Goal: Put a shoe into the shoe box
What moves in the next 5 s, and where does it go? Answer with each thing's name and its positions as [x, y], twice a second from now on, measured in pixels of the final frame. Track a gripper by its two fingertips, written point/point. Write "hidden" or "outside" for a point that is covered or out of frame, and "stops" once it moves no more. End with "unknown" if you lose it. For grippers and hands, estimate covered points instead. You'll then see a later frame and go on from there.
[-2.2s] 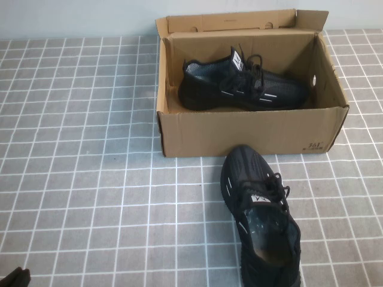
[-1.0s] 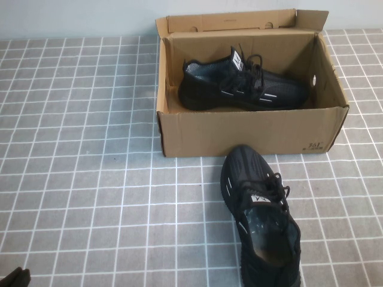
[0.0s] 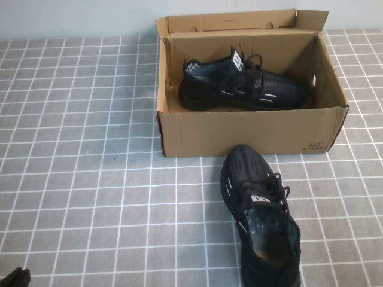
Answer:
black sneaker: [262, 220] [262, 220] [262, 220] [262, 220] [262, 220] [262, 220] [262, 220] [262, 220] [284, 203] [294, 180] [287, 160]
robot's right gripper: outside outside outside outside [303, 207]/[303, 207] [260, 226]/[262, 196] [251, 216]/[253, 189] [257, 210]/[259, 190] [276, 176]/[276, 175] [307, 79]/[308, 77] [284, 84]/[284, 83]

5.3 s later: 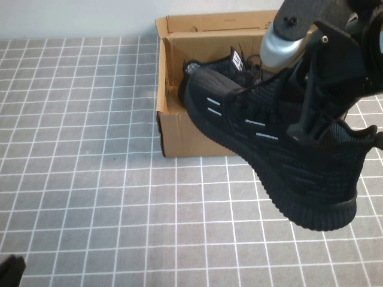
black sneaker: [282, 148] [276, 152] [270, 155] [279, 145] [284, 135] [263, 127] [268, 129] [273, 130] [276, 121] [271, 102] [250, 67]
robot's left gripper: [17, 265]/[17, 265] [12, 240]/[12, 240] [64, 195]/[64, 195] [142, 89]/[142, 89] [179, 56]/[181, 60] [193, 51]/[199, 78] [233, 83]/[232, 114] [249, 102]/[247, 132] [249, 110]/[249, 125] [246, 107]/[246, 109] [235, 56]/[236, 57]
robot's right gripper: [279, 89]/[279, 87] [277, 90]/[278, 89] [269, 98]/[269, 97] [277, 94]/[278, 93] [283, 87]/[284, 86] [254, 76]/[254, 74] [249, 79]/[249, 78] [252, 86]/[252, 85] [250, 85]/[250, 84] [251, 82]/[255, 70] [361, 66]/[375, 56]

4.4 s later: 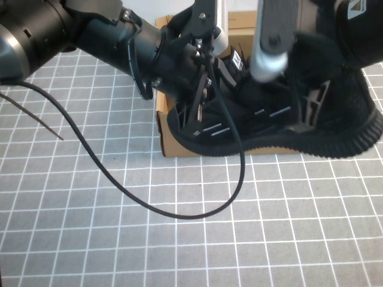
black sneaker: [276, 111] [248, 68] [255, 63] [250, 77] [248, 92] [254, 94] [257, 95] [254, 100] [251, 105] [250, 108] [250, 108]
robot's left gripper: [249, 111]/[249, 113] [238, 66]/[238, 67] [246, 55]/[246, 56] [242, 77]/[242, 78] [244, 91]/[244, 92] [247, 102]/[247, 103] [256, 93]/[256, 94] [253, 107]/[253, 108] [242, 57]/[250, 78] [216, 13]/[217, 14] outside
robot's right gripper: [247, 85]/[248, 80] [333, 73]/[349, 59] outside outside outside outside outside outside outside outside outside

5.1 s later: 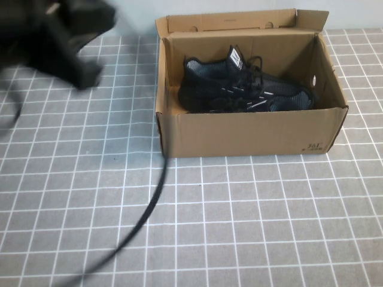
robot's left gripper: [106, 10]/[106, 11] [1, 164]/[2, 164] [39, 245]/[39, 245] [48, 254]/[48, 254] [48, 254]/[48, 254] [49, 255]/[49, 255] [49, 255]/[49, 256] [49, 255]/[49, 256] [49, 255]/[49, 255] outside [14, 275]/[14, 275]

